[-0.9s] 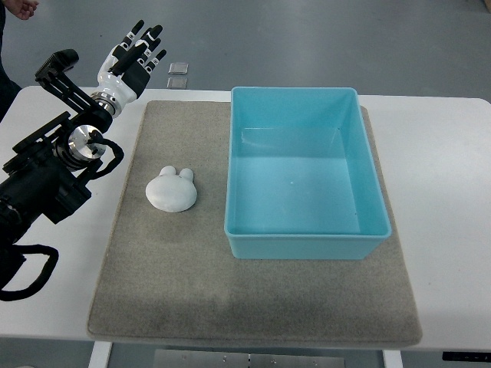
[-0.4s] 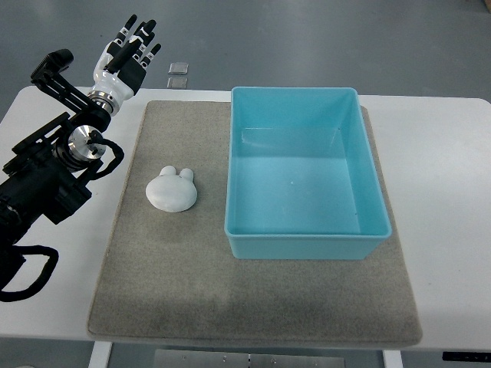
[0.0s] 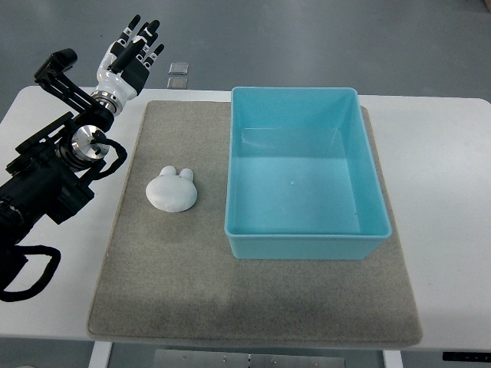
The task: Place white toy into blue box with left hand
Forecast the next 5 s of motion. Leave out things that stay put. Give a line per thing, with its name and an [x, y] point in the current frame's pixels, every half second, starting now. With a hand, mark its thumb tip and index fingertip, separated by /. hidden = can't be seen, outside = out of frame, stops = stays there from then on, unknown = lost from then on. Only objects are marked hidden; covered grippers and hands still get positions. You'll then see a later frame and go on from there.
white plush bunny toy: [172, 190] [172, 190] [172, 190] [172, 190] [172, 190] [172, 190] [172, 190] [173, 188] [174, 185] [175, 171] [198, 136]
black and white robot hand: [156, 22]/[138, 16] [165, 31]/[146, 23] [176, 48]/[159, 15] [179, 94]/[181, 42] [164, 153]/[195, 94] [152, 187]/[195, 133] [157, 206]/[202, 158] [165, 207]/[203, 169] [171, 198]/[195, 172] [174, 180]/[191, 160] [198, 146]/[214, 125]

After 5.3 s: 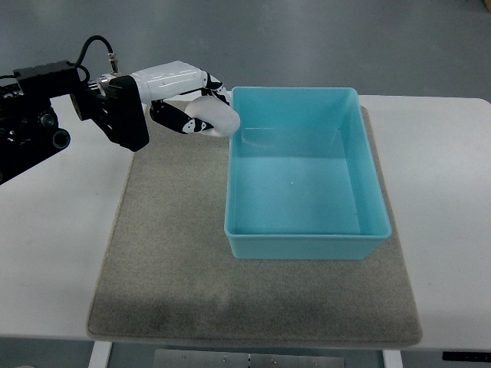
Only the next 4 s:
white plush bunny toy: [213, 116] [251, 127] [275, 152] [282, 174] stops
black and white robot hand: [213, 127]/[229, 104] [251, 139]/[268, 117] [272, 163]/[293, 136] [266, 176]/[305, 125] [251, 152]/[284, 88] [220, 91]/[220, 26] [183, 39]/[146, 0] [163, 28]/[130, 10] [148, 15]/[125, 6]

